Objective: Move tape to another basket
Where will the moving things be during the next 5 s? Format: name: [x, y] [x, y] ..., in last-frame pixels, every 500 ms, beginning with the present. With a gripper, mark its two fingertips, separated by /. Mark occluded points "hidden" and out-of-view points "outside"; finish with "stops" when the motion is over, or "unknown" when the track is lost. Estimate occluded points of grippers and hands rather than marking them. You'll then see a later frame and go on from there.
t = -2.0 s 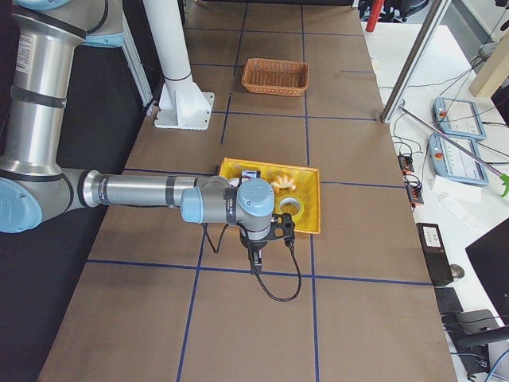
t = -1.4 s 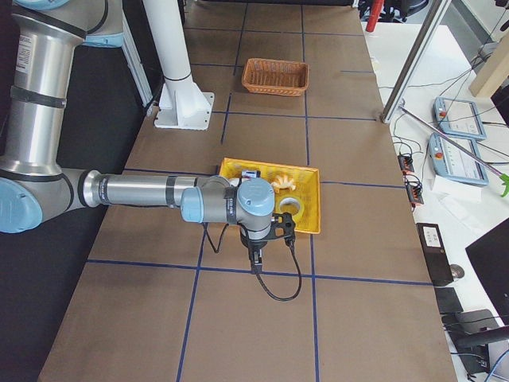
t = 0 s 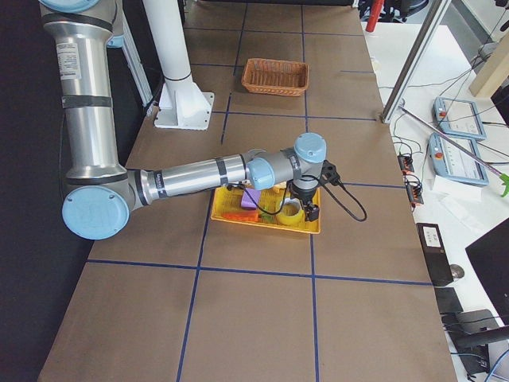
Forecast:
yellow tape roll: [290, 210] [290, 210] [290, 210] [290, 210] [290, 210] [290, 210] [291, 209] [295, 199] [300, 182] [304, 157] [305, 133]
robot's left gripper: outside/[269, 1] outside/[269, 1] outside/[269, 1] outside/[269, 1] outside/[269, 1] outside/[269, 1] outside/[269, 1] outside/[270, 1] outside outside [293, 9]/[289, 14]
robot's right gripper: [293, 199]/[306, 219] [298, 194]/[311, 213] [298, 201]/[310, 220] [294, 205]/[306, 223] [291, 207]/[303, 224] [291, 213]/[300, 225] [294, 217]/[296, 220] [298, 210]/[300, 214] [306, 189]/[308, 193] [309, 165]/[310, 169] [304, 145]/[304, 150]

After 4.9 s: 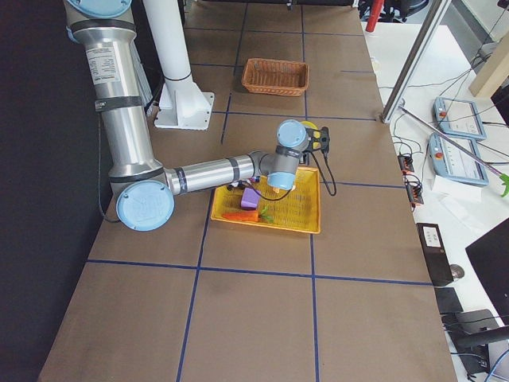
yellow tape roll: [307, 135] [292, 122] [277, 110] [263, 94] [248, 77] [244, 66] [244, 57] [242, 52] [239, 50] [236, 49] [235, 48]
robot's left gripper: [294, 6]/[289, 11] [288, 25]/[286, 26] [283, 32]/[282, 28] [271, 41]/[271, 32] [256, 41]/[258, 26] [241, 44]/[243, 26] [236, 45]/[239, 26] [236, 44]/[239, 25] [236, 44]/[238, 25] [237, 44]/[240, 24] [233, 46]/[236, 27]
robot's right gripper: [305, 147]/[306, 152] [295, 132]/[296, 136] [281, 120]/[282, 124] [267, 105]/[268, 109] [251, 88]/[252, 92] [246, 72]/[247, 76] [248, 62]/[249, 66] [245, 60]/[246, 64] [240, 58]/[241, 62] stops

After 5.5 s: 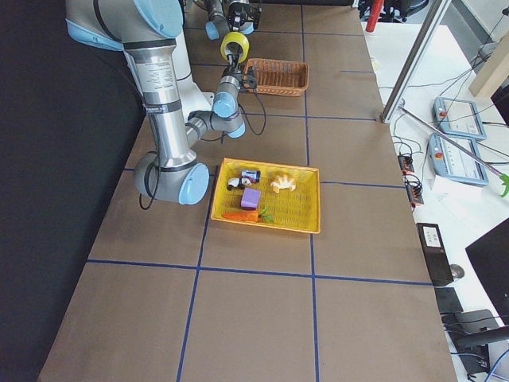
yellow tape roll: [235, 47] [234, 46] [233, 45] [233, 45] [233, 43] [237, 39] [253, 43] hidden hidden hidden hidden
robot's left gripper: [233, 48]/[236, 29] [233, 48]/[236, 30] [233, 45]/[235, 37] [234, 44]/[234, 40] [233, 42]/[234, 38] [236, 38]/[237, 33] [254, 39]/[255, 35] [275, 57]/[276, 55] [282, 70]/[283, 69] [280, 75]/[281, 76] [271, 80]/[272, 83]
robot's right gripper: [237, 56]/[238, 59] [238, 55]/[239, 59] [237, 54]/[238, 58] [237, 48]/[240, 58] [236, 44]/[241, 63] [236, 47]/[240, 66] [240, 51]/[243, 72] [262, 67]/[262, 90] [277, 92]/[275, 113] [283, 116]/[285, 134] [287, 132]/[294, 150]

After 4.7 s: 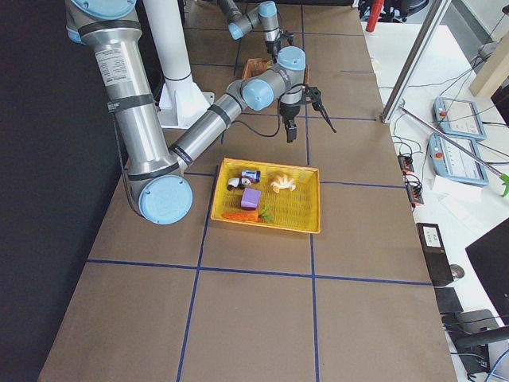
robot's left gripper: [278, 76]/[279, 78] [270, 79]/[270, 83] [274, 65]/[271, 74] [287, 38]/[280, 45] [289, 6]/[282, 13] outside outside stops
robot's right gripper: [285, 122]/[289, 140] [287, 134]/[295, 152] [286, 147]/[295, 166] [279, 181]/[291, 203] [262, 209]/[271, 235] [255, 225]/[260, 252] [253, 228]/[258, 255] stops

